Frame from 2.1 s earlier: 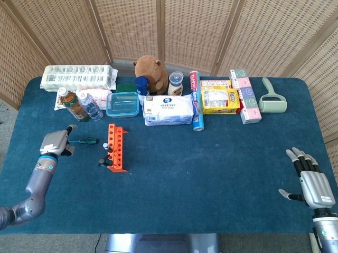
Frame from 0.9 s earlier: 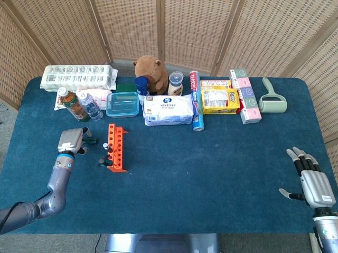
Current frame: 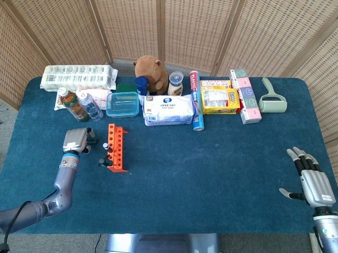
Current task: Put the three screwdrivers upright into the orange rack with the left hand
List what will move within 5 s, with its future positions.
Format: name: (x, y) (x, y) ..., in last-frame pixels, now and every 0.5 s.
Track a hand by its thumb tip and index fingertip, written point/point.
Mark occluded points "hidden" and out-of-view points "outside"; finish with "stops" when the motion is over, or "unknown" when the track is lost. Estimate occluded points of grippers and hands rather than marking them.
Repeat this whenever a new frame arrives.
dark green screwdriver: (85, 141) (85, 141) (85, 141) (85, 141) (84, 139) (84, 135) (86, 133) (91, 133) (99, 136) (103, 136) (104, 136)
left robot hand: (89, 147)/(94, 137) (88, 146)/(92, 137) (87, 145)/(92, 139) (86, 145)/(92, 139) (85, 144)/(90, 137) (84, 140)/(89, 132) (84, 137)/(88, 129) (88, 137)/(91, 128) (95, 140)/(98, 131) (100, 141)/(102, 132) (100, 139)/(102, 131)

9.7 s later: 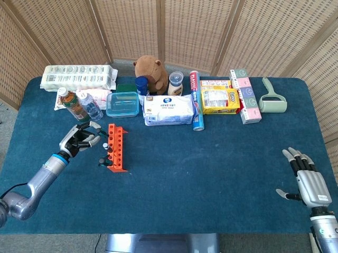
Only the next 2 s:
dark green screwdriver: (105, 134) (108, 135) (111, 135) stops
left robot hand: (99, 137)/(100, 128) (100, 137)/(102, 126) (100, 137)/(102, 121) (92, 139)/(94, 115) (71, 159)/(72, 122)

